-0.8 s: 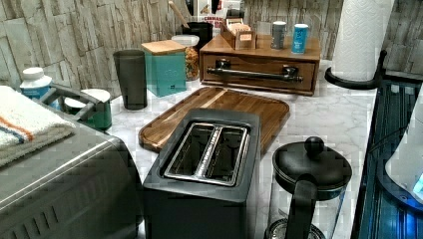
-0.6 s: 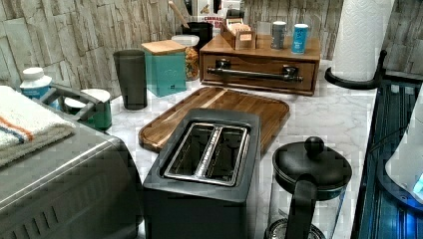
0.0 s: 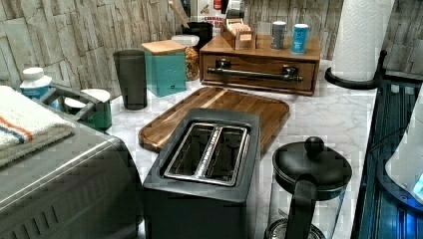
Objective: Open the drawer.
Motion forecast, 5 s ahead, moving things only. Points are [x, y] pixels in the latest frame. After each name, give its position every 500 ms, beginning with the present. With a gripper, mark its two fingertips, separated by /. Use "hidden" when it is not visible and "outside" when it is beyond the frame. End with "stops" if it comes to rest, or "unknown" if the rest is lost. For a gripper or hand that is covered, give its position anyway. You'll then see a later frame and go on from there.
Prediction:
robot gripper: [188, 17]/[217, 9] [199, 24]/[225, 24] [215, 39]/[231, 33] [229, 52]/[239, 40] [239, 55]/[246, 42] [248, 59]/[252, 46] [254, 72]/[257, 59] [255, 84]/[258, 70] [255, 91]/[258, 76] [252, 93]/[256, 78] [248, 97]/[252, 81]

